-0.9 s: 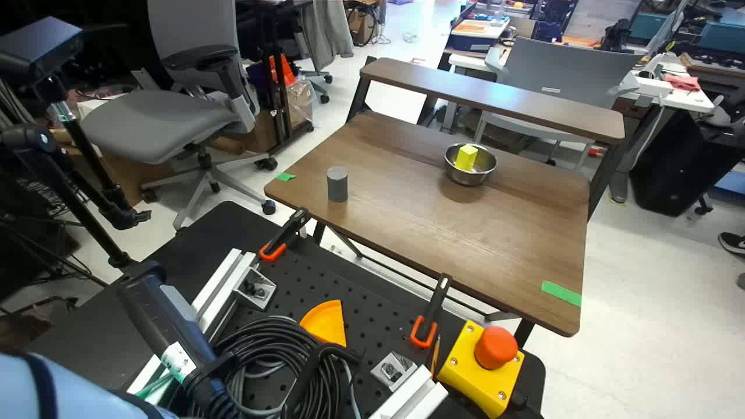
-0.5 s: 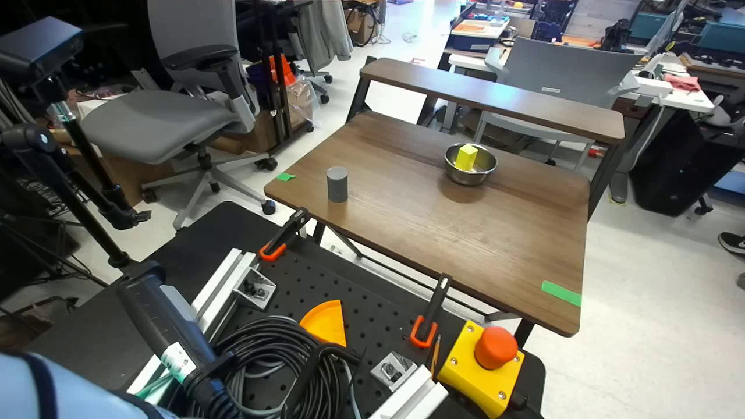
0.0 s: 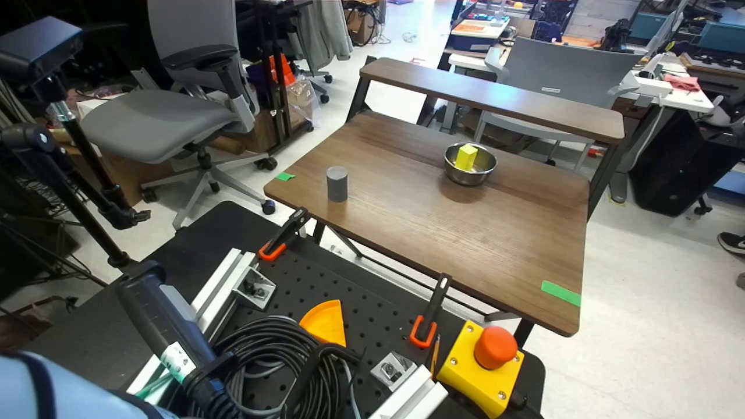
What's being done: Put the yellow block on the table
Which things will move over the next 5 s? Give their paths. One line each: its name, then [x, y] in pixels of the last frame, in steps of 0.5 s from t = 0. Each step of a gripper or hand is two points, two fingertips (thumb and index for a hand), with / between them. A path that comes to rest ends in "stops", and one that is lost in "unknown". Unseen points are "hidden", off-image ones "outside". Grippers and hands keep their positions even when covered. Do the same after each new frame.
yellow block: [466, 159] [466, 159] [466, 159] [466, 159] [466, 159] [466, 159] [466, 159] [467, 150] [466, 120] [427, 88] [388, 131]
human hand: outside outside outside outside outside outside [317, 16]/[314, 22] [304, 31]/[303, 41] [293, 42]/[295, 52] [285, 53]/[290, 67] [286, 49]/[290, 65]
gripper: [454, 18]/outside [483, 73]/[433, 52] [490, 109]/[452, 89] [482, 126]/[450, 107] [487, 139]/[458, 121] [489, 154]/[461, 137] [486, 159]/[459, 144] [476, 162]/[466, 156] [477, 129]/[466, 123] [434, 83]/[420, 80] [397, 130]/[383, 127]

